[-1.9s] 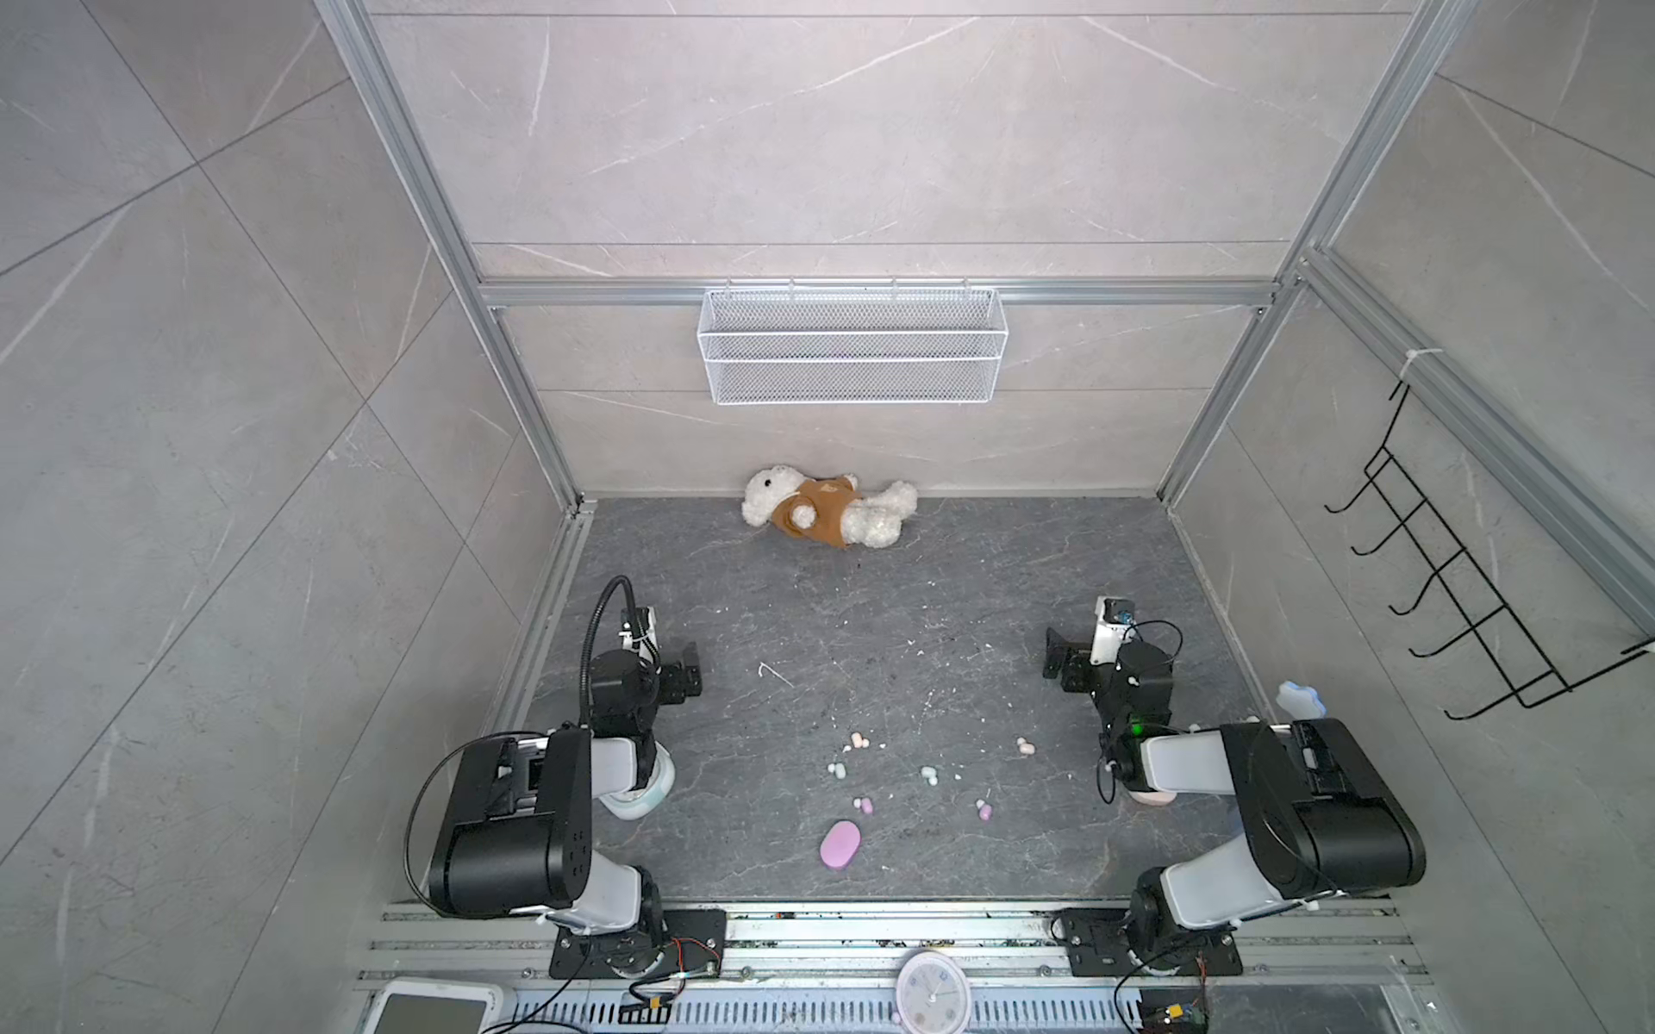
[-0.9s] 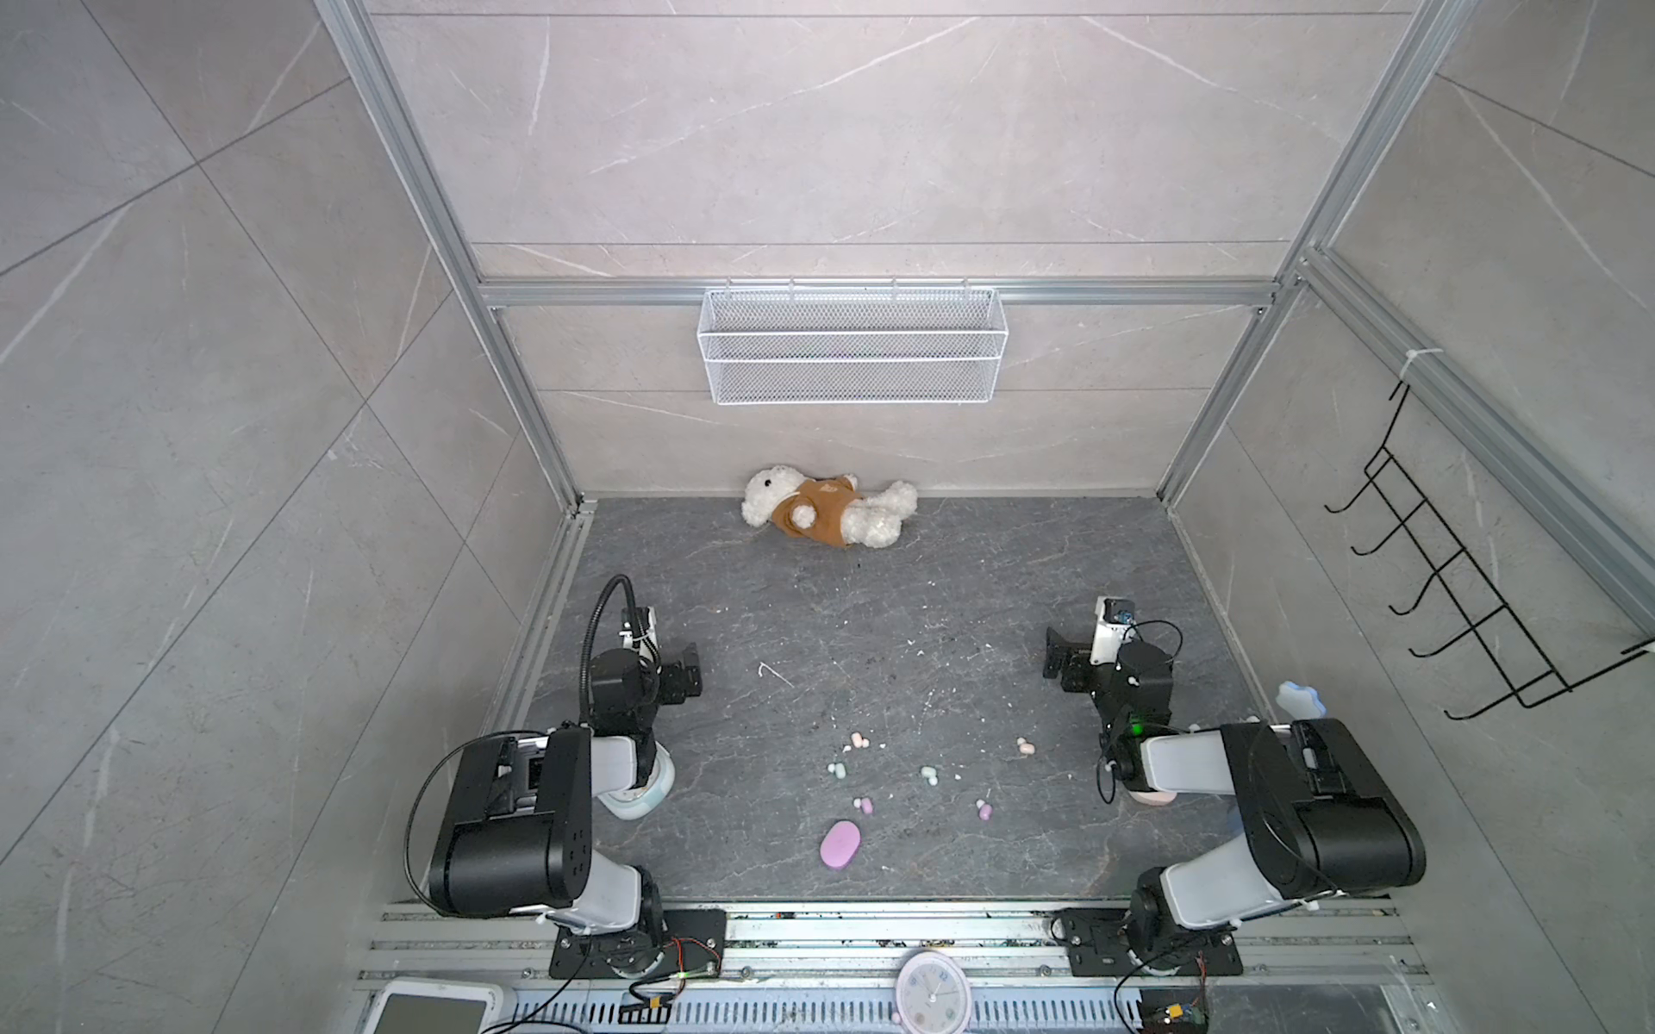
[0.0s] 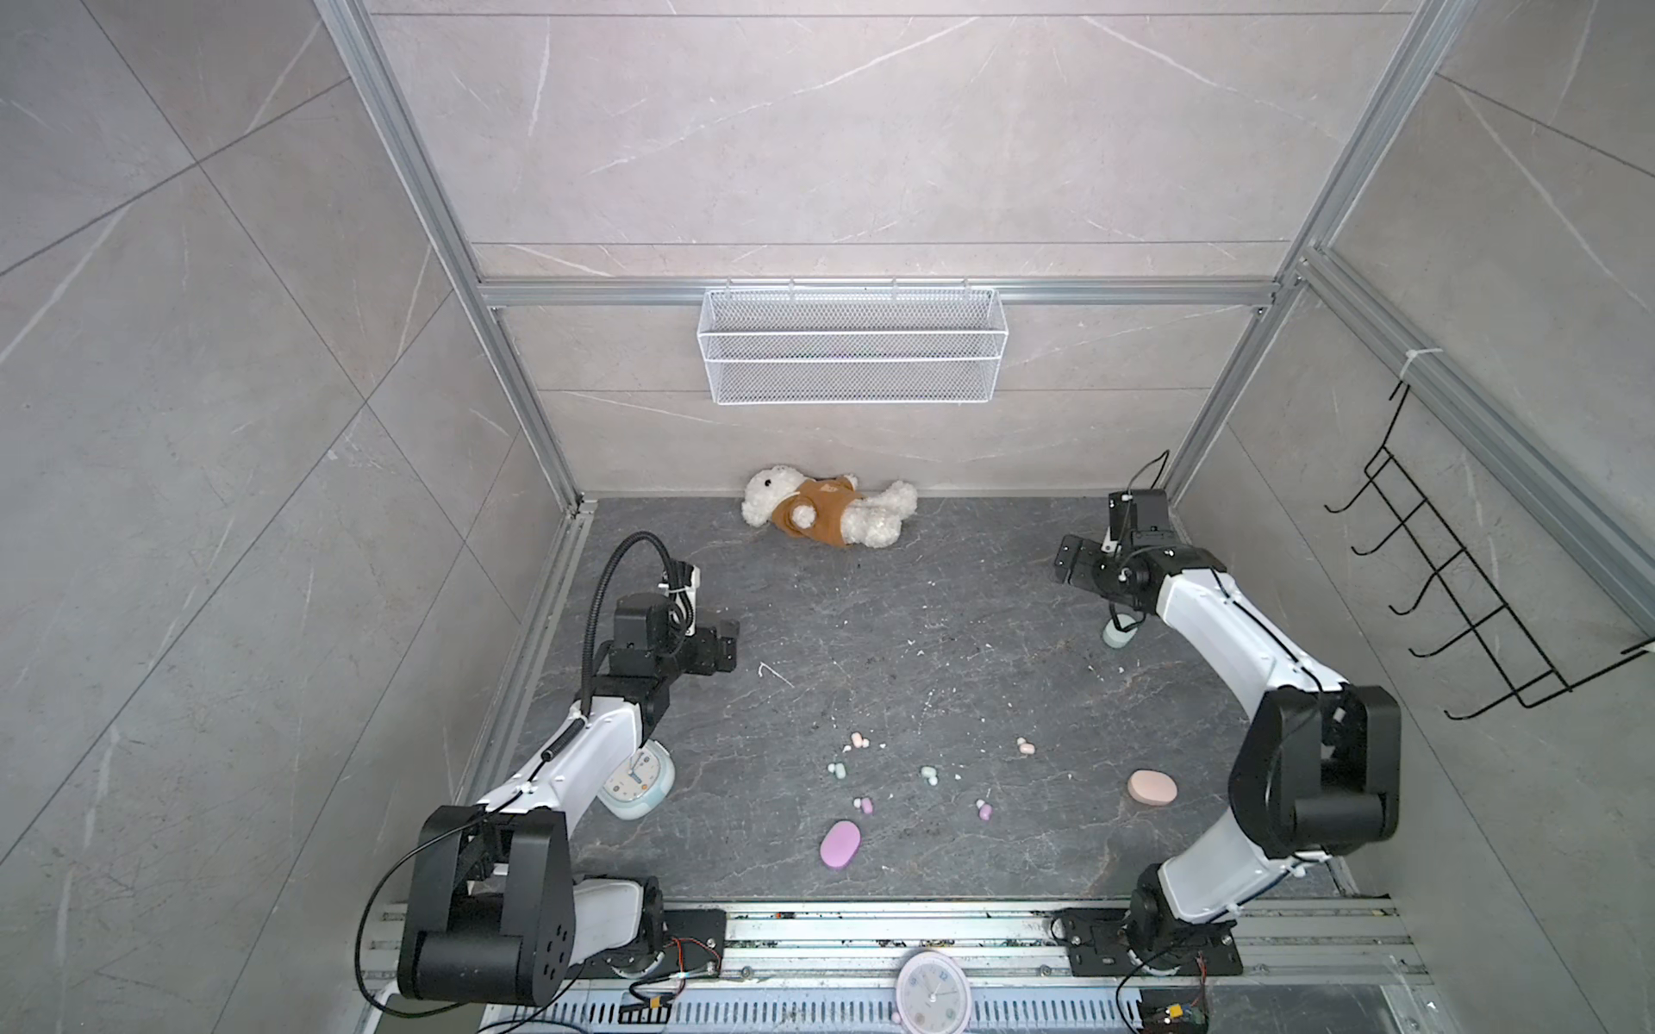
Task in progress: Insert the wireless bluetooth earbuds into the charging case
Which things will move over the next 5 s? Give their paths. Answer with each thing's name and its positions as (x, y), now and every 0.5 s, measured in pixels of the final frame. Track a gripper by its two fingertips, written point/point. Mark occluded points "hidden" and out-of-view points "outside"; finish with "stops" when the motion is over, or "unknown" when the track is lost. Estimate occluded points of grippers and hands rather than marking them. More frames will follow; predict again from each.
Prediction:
mint green charging case: (1117, 631) (1117, 631) (1116, 630) (1100, 622) (1084, 620) (1084, 620) (1084, 620) (1084, 620) (1084, 622) (1080, 630) (1030, 651)
left gripper: (737, 662)/(737, 633) (740, 664)/(742, 636) (740, 667)/(742, 638) (740, 667)/(742, 638) (740, 667)/(743, 638) (742, 667)/(744, 638) (742, 667)/(745, 638) (742, 667)/(747, 638) (744, 668)/(749, 640) (750, 670)/(756, 640) (773, 684)/(781, 655)
right gripper: (1058, 574)/(1065, 543) (1076, 597)/(1094, 566) (1087, 604)/(1103, 576) (1063, 592)/(1080, 561) (1046, 592)/(1051, 560) (1082, 611)/(1057, 587) (1091, 617)/(1058, 592) (1093, 622)/(1058, 596) (1092, 629)/(1058, 603) (1088, 641)/(1056, 615) (1038, 660)/(1010, 641)

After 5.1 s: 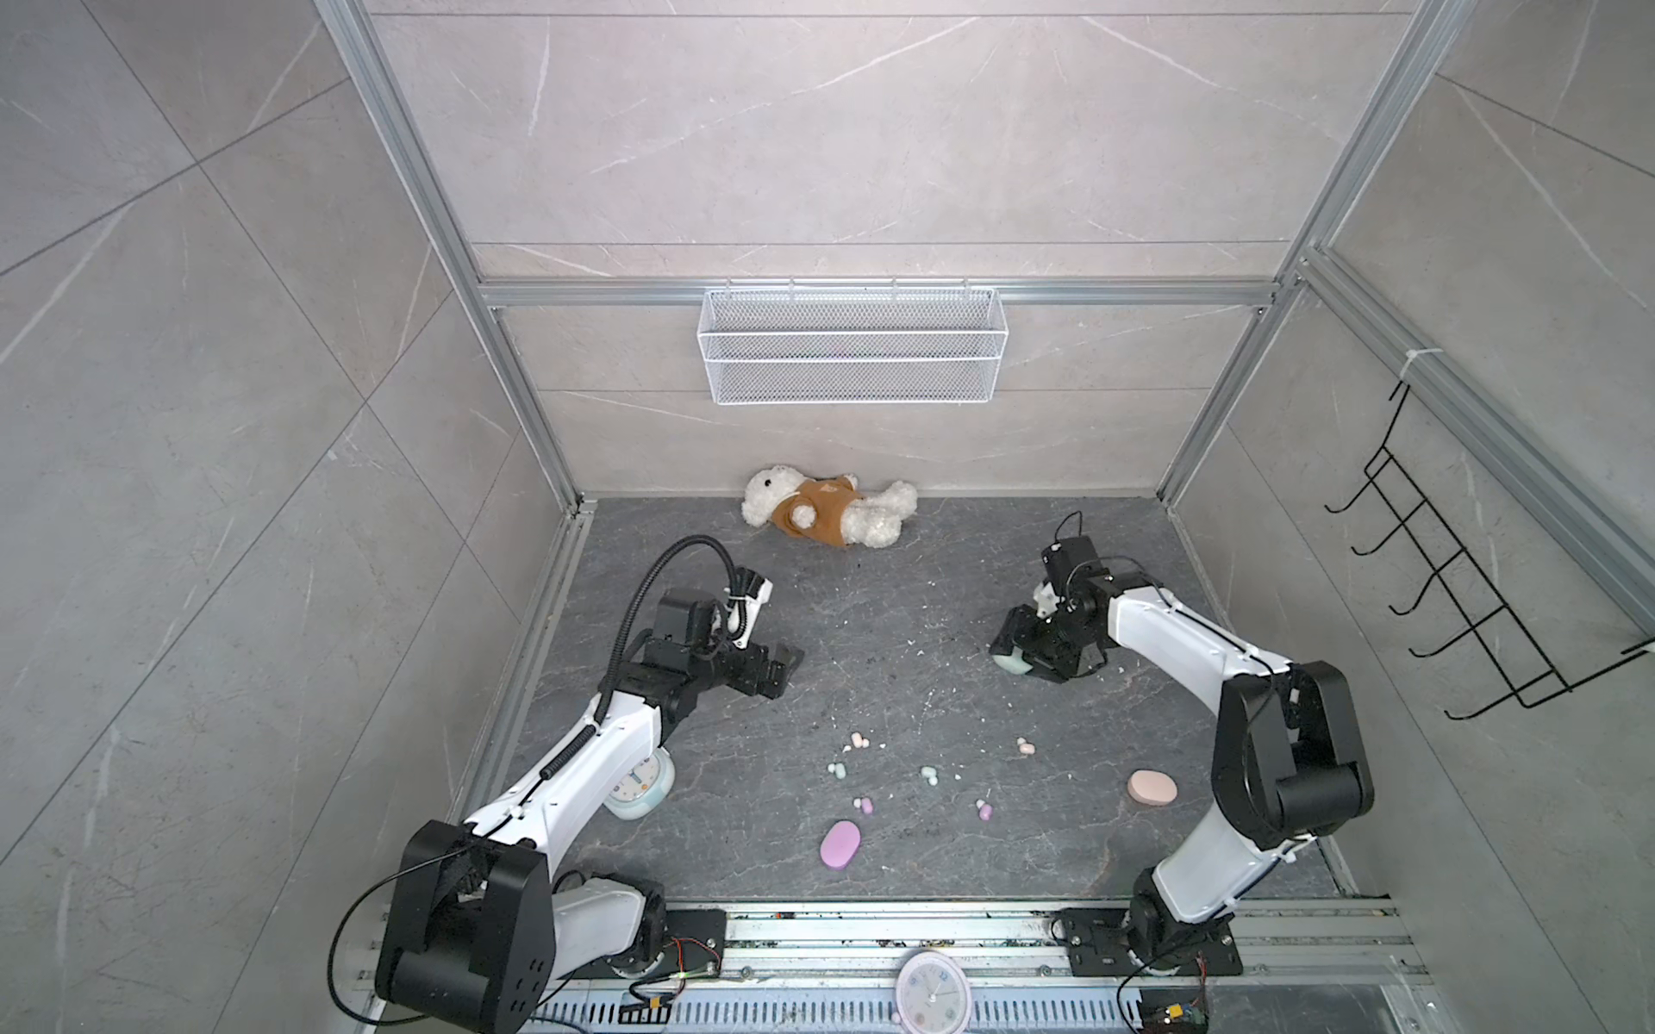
mint green charging case: (1011, 657) (929, 668) (902, 670) stops
left gripper: (781, 690)/(789, 662) (863, 704)/(841, 685) (898, 708)/(875, 688) (911, 708)/(890, 681) (913, 697)/(897, 673) stops
right gripper: (1019, 664)/(990, 649) (932, 676)/(904, 663) (907, 677)/(880, 666) (905, 677)/(882, 665) (905, 677)/(882, 664) (905, 677)/(882, 664) (905, 677)/(882, 664) (905, 677)/(882, 664) (905, 677)/(882, 664) (911, 680)/(882, 661) (922, 680)/(889, 653)

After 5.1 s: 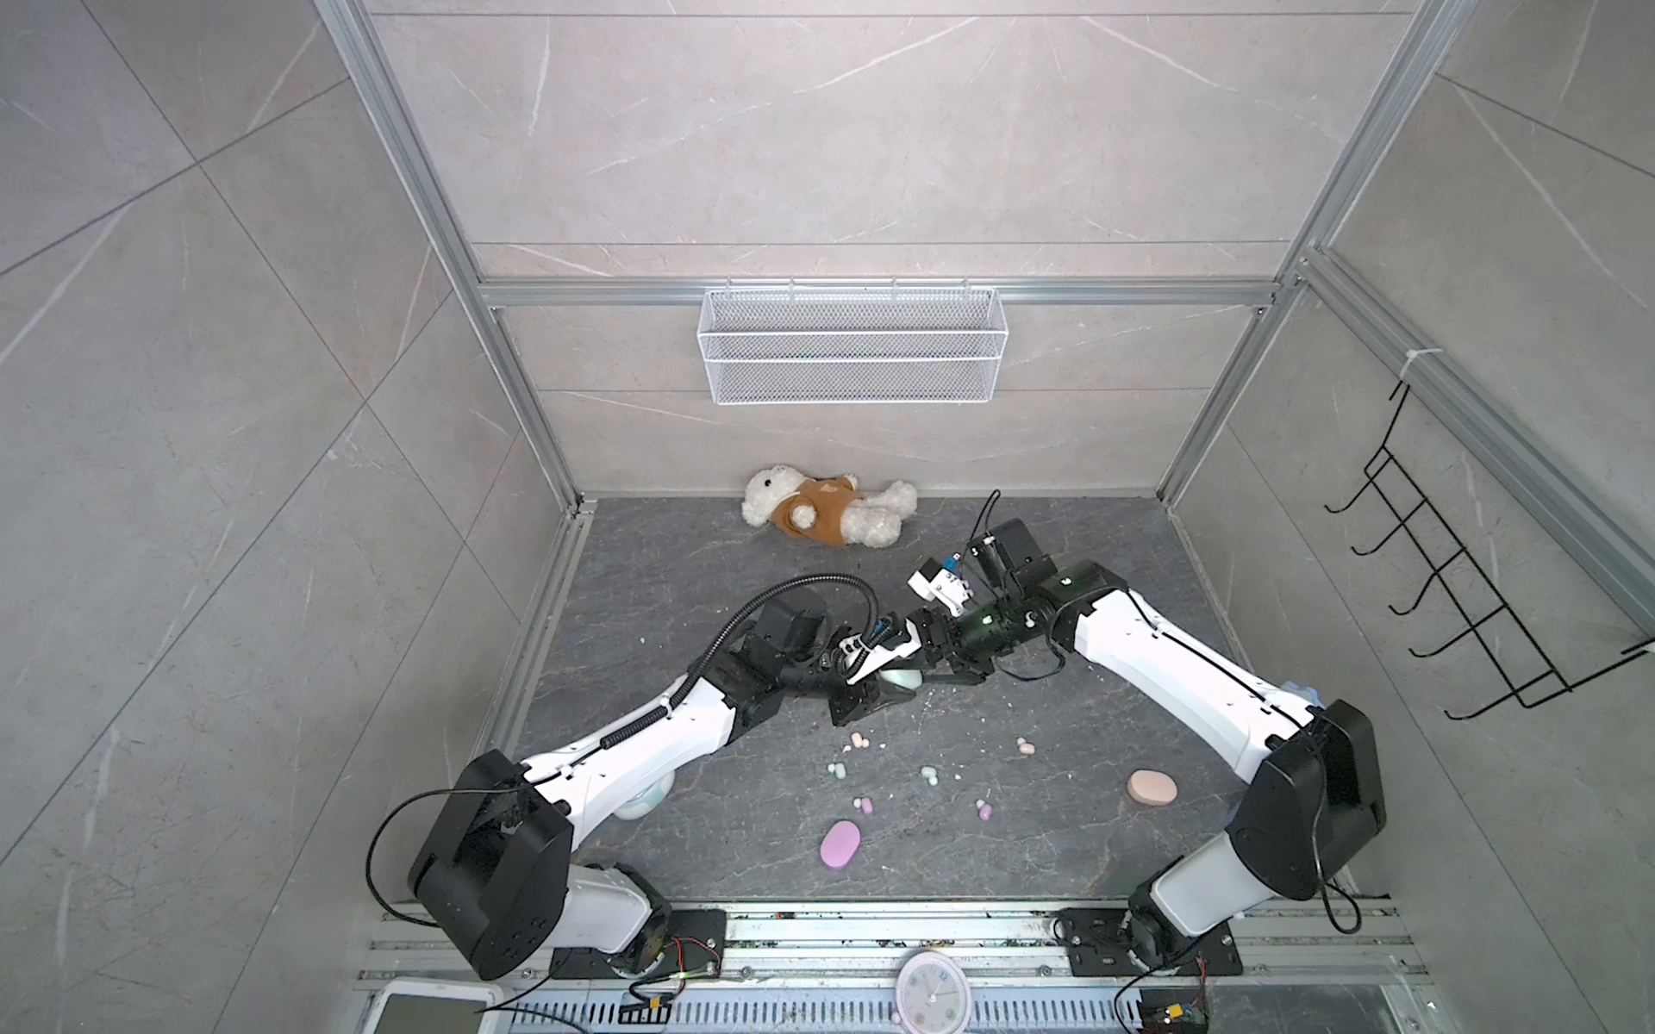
mint green charging case: (900, 675) (894, 677) (901, 687) (907, 682) (905, 679) (906, 676) (901, 677) (871, 666) (841, 674) (817, 679) (815, 677)
left gripper: (915, 693)/(900, 670) (912, 702)/(896, 673) (920, 716)/(904, 687) (925, 713)/(910, 685) (923, 711)/(907, 683) (921, 714)/(905, 686) (916, 715)/(900, 688) (892, 702)/(876, 679) (868, 707)/(849, 687) (848, 710)/(827, 692) (848, 708)/(827, 690)
right gripper: (923, 680)/(890, 651) (952, 672)/(915, 650) (972, 705)/(932, 680) (930, 711)/(915, 699) (930, 698)/(916, 687) (946, 679)/(928, 664) (949, 682)/(929, 666) (956, 709)/(927, 689) (938, 739)/(906, 724) (923, 763)/(889, 754) (921, 768)/(884, 760)

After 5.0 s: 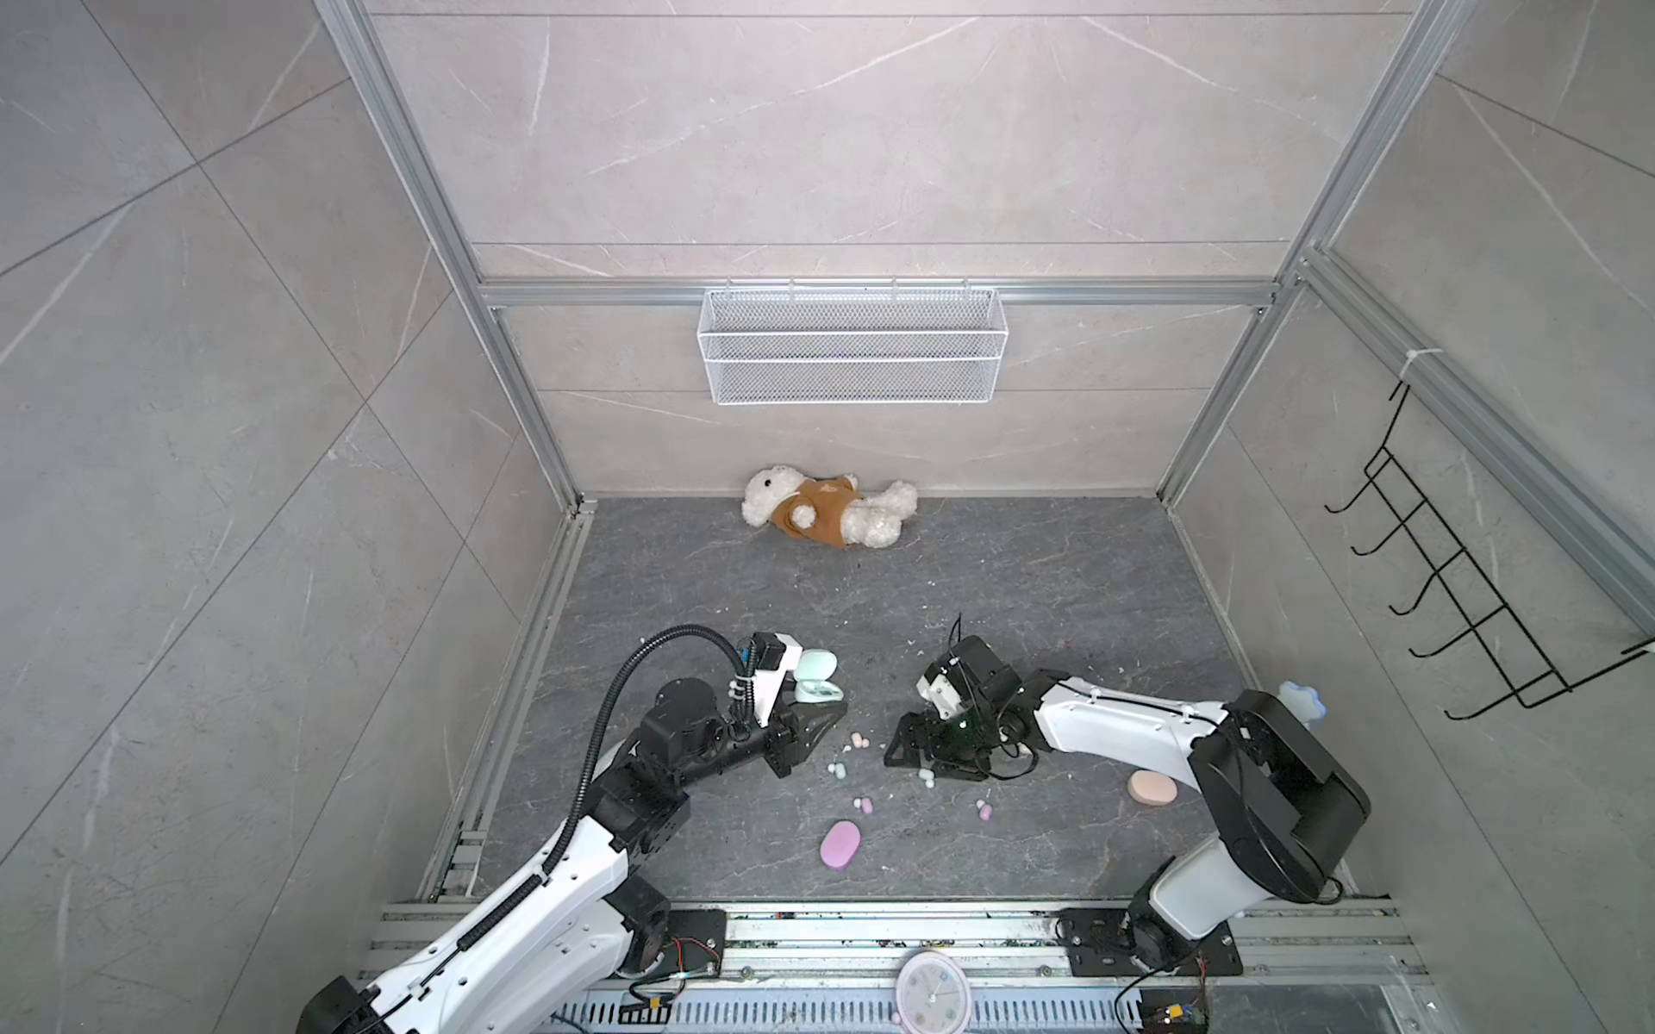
mint green earbud: (926, 775) (917, 777) (911, 778) (910, 778) (910, 778) (910, 780) (910, 781) (913, 783) (913, 783) (916, 776) (925, 708)
right gripper: (921, 768)/(884, 760) (913, 770)/(877, 764) (917, 764)/(886, 756) (919, 764)/(893, 753) (916, 770)/(890, 760) (915, 775)/(892, 767) (915, 778)/(894, 772) (918, 780)/(899, 775) (918, 780)/(903, 778) (921, 774)/(906, 771) (927, 707)/(917, 696)

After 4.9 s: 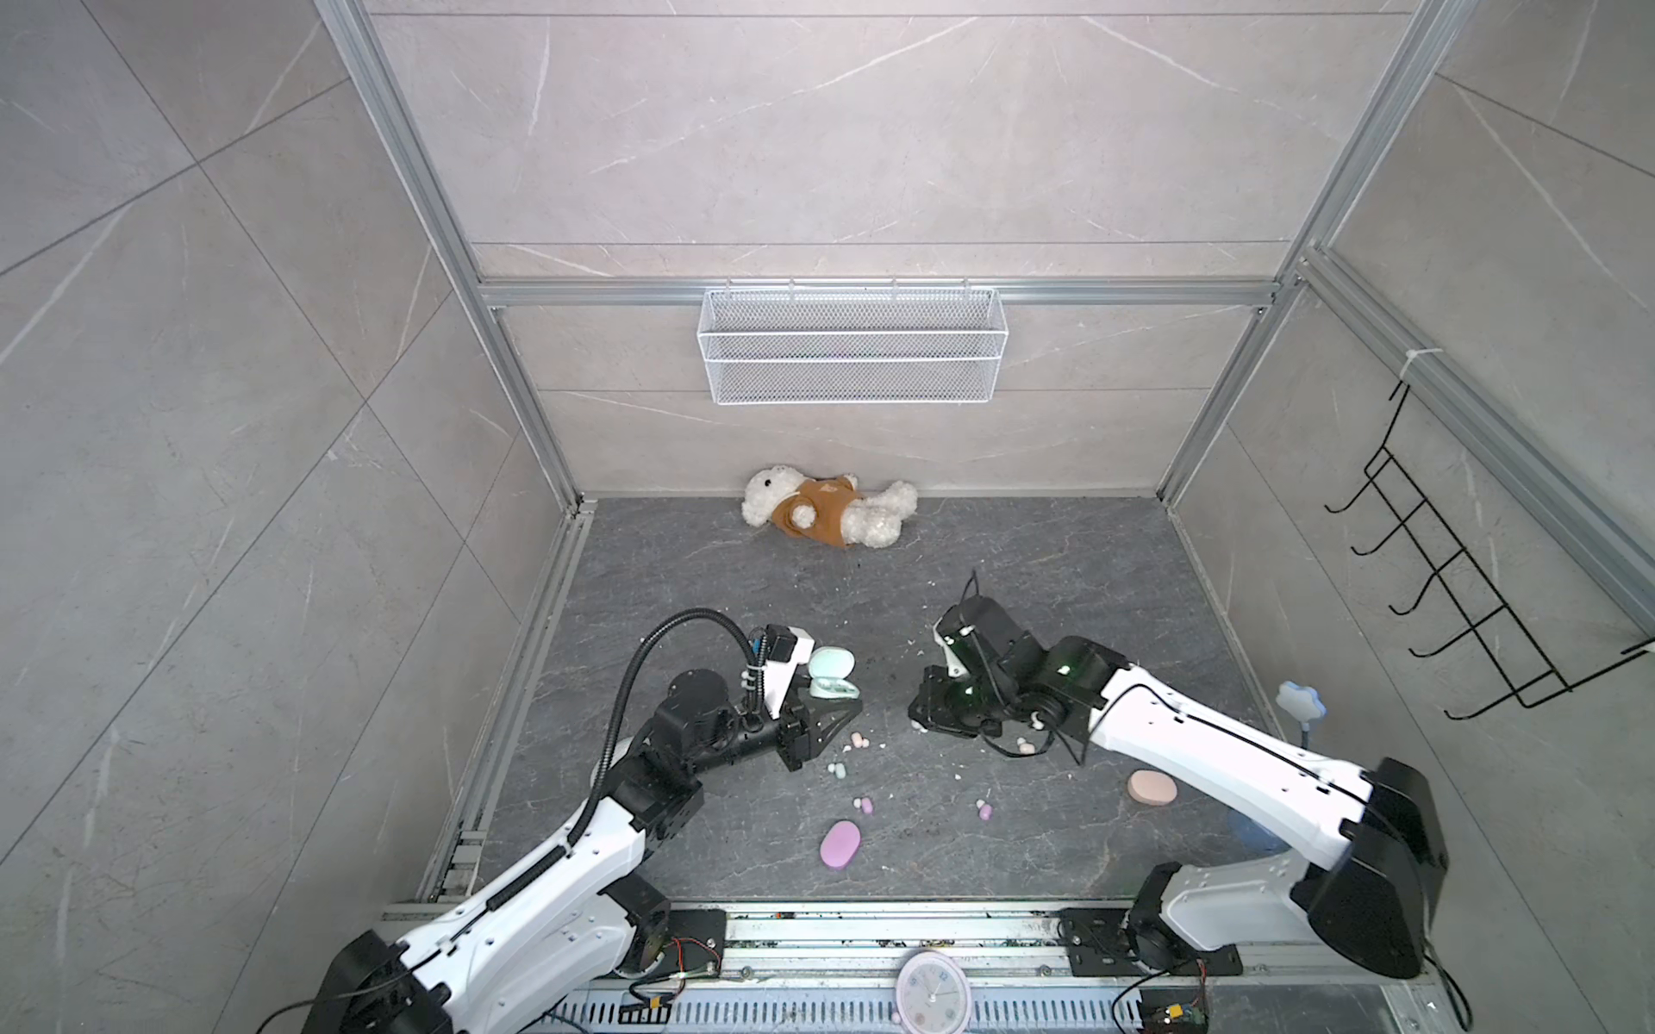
mint green charging case: (830, 672) (887, 628) (939, 620) (941, 626) (944, 631) (944, 631) (944, 632) (944, 633) (928, 640) (913, 646) (804, 623)
mint green earbud: (918, 724) (954, 644) (949, 638) (952, 644) (952, 646) (951, 647) (950, 649) (949, 651) (935, 657) (921, 662) (817, 638)
left gripper: (861, 703)/(843, 685) (915, 667)/(900, 649) (962, 662)/(946, 644) (967, 670)/(949, 649) (967, 675)/(952, 654) (968, 675)/(952, 655) (969, 675)/(952, 656) (970, 675)/(952, 657) (954, 681)/(937, 662) (939, 688)/(923, 667) (840, 654)/(820, 638)
right gripper: (921, 724)/(910, 713) (952, 638)/(946, 628) (949, 631)/(944, 620) (952, 636)/(946, 626) (951, 636)/(946, 626) (947, 640)/(942, 629) (944, 642)/(939, 630) (941, 644)/(936, 631) (943, 649)/(937, 636) (944, 654)/(939, 641) (908, 750)/(884, 732)

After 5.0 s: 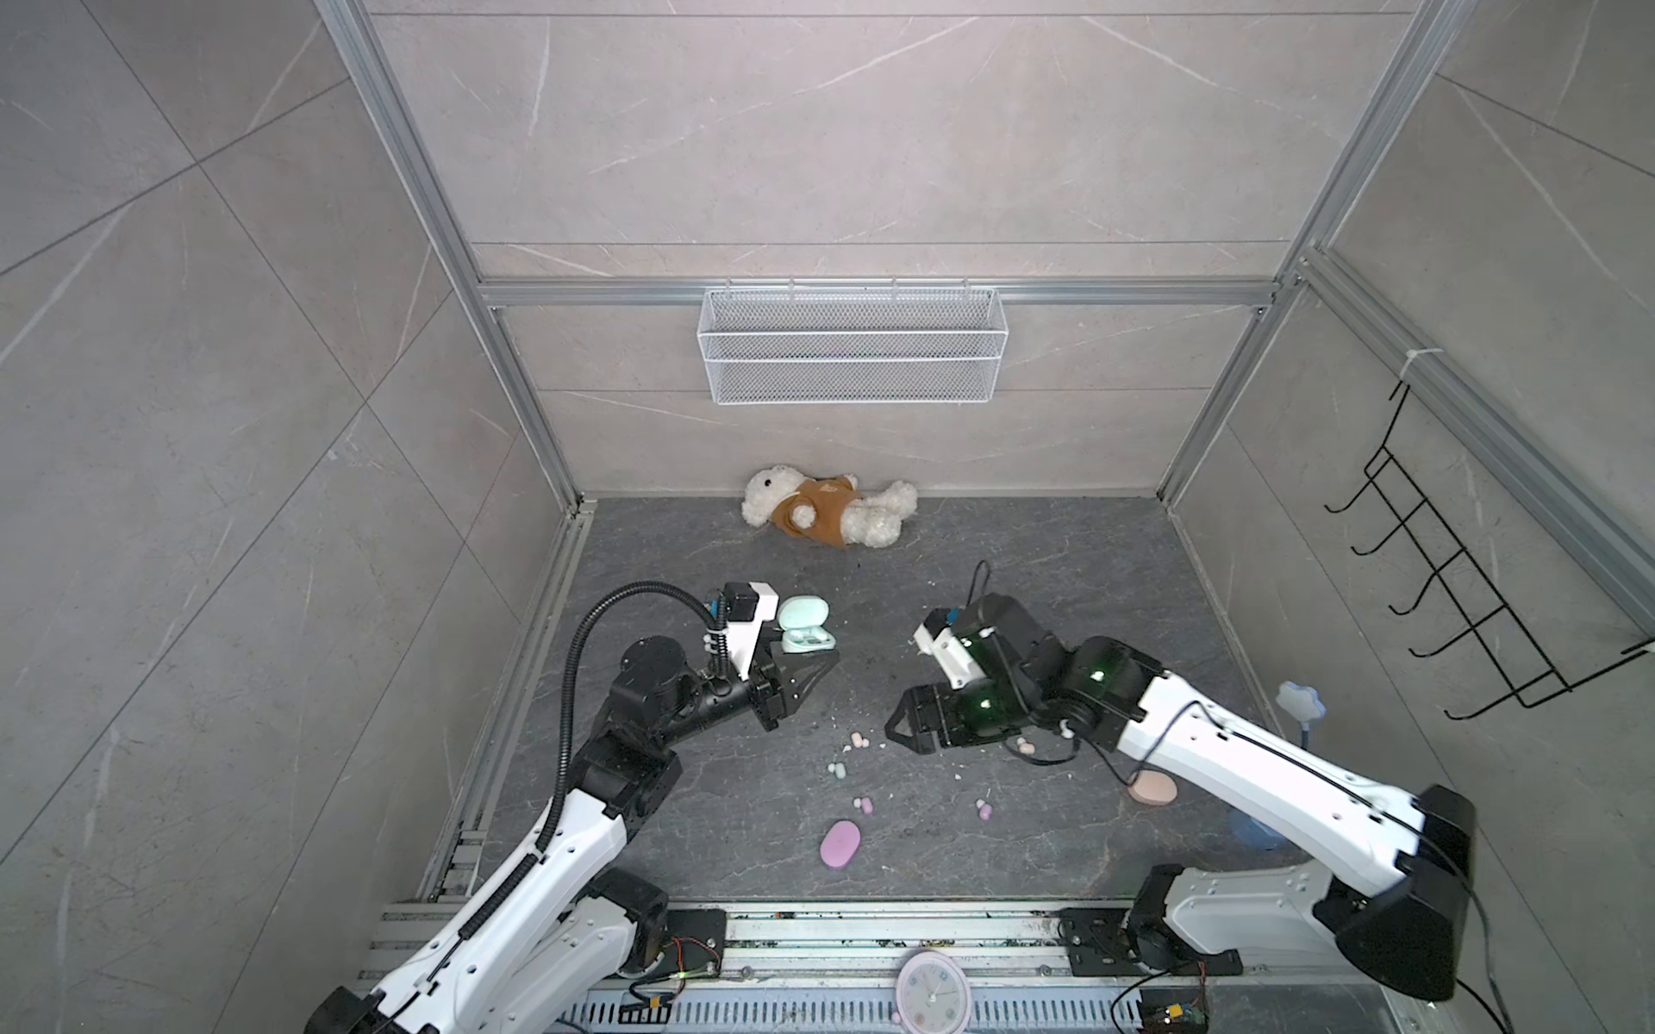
mint green charging case: (804, 623) (747, 607) (740, 597) (742, 597) (742, 597) (742, 597) (735, 593) (723, 586) stops
mint green earbud: (817, 638) (760, 620) (753, 610) (755, 610) (755, 610) (755, 610) (748, 606) (736, 599) stops
left gripper: (840, 654)/(820, 638) (786, 631)/(765, 618) (778, 620)/(758, 607) (781, 620)/(760, 607) (781, 620)/(760, 607) (780, 620)/(760, 607) (772, 615)/(753, 603) (763, 606)/(741, 596) stops
right gripper: (908, 750)/(884, 732) (843, 812)/(825, 794) (825, 801)/(807, 783) (820, 796)/(802, 781) (802, 794)/(781, 781) (796, 792)/(775, 782) (809, 790)/(777, 786) (823, 791)/(771, 790) (817, 783)/(762, 780) (817, 770)/(765, 770) (820, 763)/(776, 765)

